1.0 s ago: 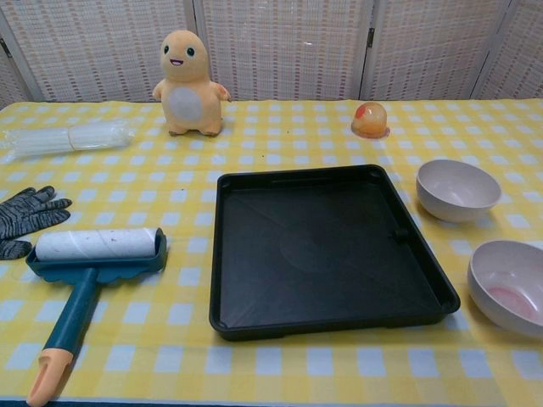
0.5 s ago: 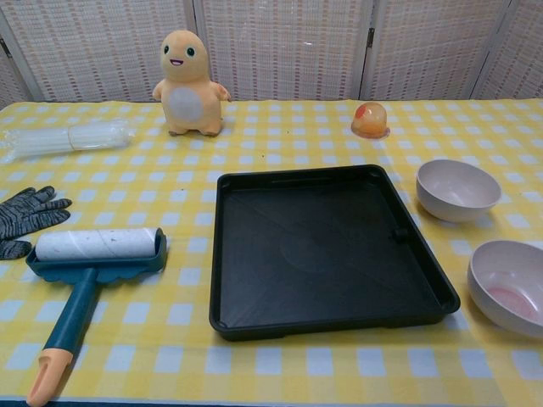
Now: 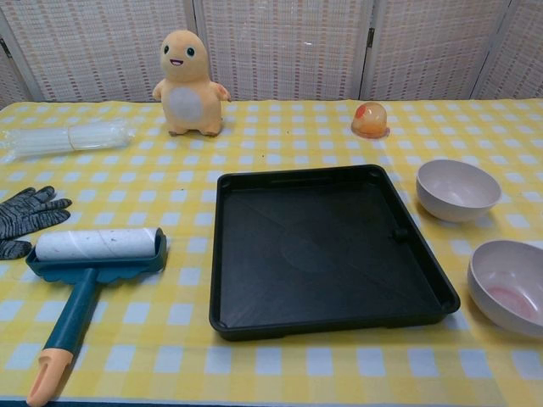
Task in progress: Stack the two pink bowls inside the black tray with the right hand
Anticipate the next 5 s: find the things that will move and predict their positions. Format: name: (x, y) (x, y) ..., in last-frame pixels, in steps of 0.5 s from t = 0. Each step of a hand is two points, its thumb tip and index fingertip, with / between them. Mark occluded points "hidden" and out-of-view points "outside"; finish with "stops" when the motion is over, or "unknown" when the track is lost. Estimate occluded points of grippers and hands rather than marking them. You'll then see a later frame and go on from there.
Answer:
pink bowl with red stain: (517, 287) (515, 287) (501, 273) (469, 215) (376, 213) (325, 220) (318, 222) stops
plain pink bowl: (457, 190) (457, 190) (457, 190) (457, 190) (457, 190) (457, 190) (457, 190) (457, 190) (457, 190) (452, 186) (439, 177)
right robot hand: outside (541, 318)/(540, 302) (538, 300)/(537, 289) (511, 250)/(508, 242) (412, 241)/(407, 231) (361, 250)/(340, 236) (386, 236)/(340, 174) (477, 201)/(440, 161) (494, 203)/(469, 182) (485, 211)/(468, 196) (468, 203)/(462, 193)

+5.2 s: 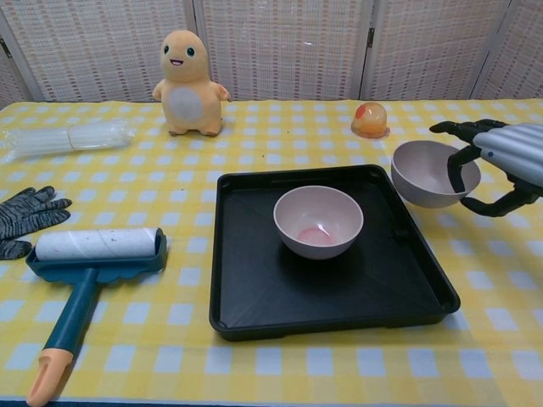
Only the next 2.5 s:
plain pink bowl: (434, 174) (360, 175) (328, 196) (320, 212) stops
right robot hand: (462, 200)/(460, 192) (393, 203)/(389, 195) (362, 222)/(352, 209) (382, 225)/(344, 184) (467, 201)/(422, 135) outside

